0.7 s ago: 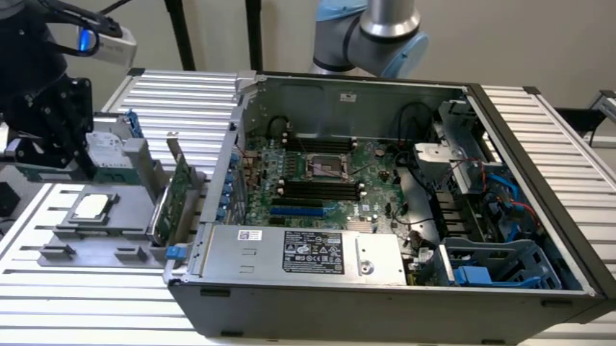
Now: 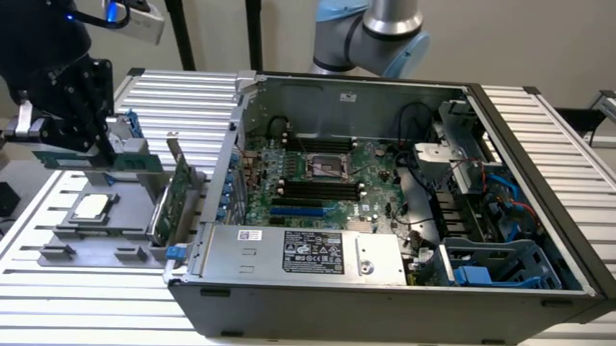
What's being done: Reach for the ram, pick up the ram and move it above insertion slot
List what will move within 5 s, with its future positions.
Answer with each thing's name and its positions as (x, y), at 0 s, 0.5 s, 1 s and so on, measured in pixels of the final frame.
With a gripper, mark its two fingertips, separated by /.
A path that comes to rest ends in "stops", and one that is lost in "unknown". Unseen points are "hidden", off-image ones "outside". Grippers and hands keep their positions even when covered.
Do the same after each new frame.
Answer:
green RAM stick: (98, 161) (116, 155) (135, 151) (156, 148) (178, 146) (199, 144) (220, 141) (238, 138) (252, 134) (264, 129) (275, 123)
gripper: (107, 160)/(105, 162) (123, 153)/(122, 155) (142, 148)/(141, 151) (163, 146)/(162, 148) (184, 143)/(183, 146) (205, 141)/(204, 144) (225, 140)/(224, 143) (242, 138)/(242, 140) (256, 134)/(255, 136) (267, 128)/(266, 130) (277, 122)/(277, 125)

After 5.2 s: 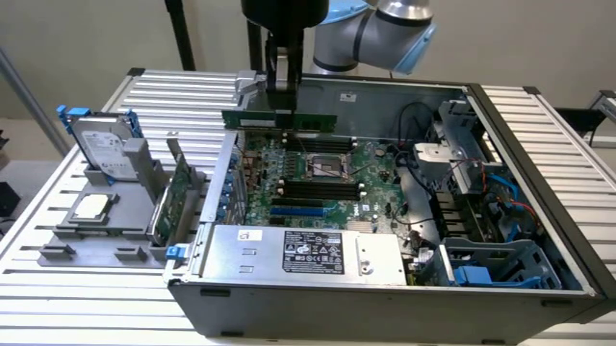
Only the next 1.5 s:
green RAM stick: (279, 121) (292, 119) (305, 117) (318, 115)
gripper: (281, 121)/(281, 123) (294, 117)/(293, 119) (307, 116)/(307, 118) (318, 115)/(318, 117)

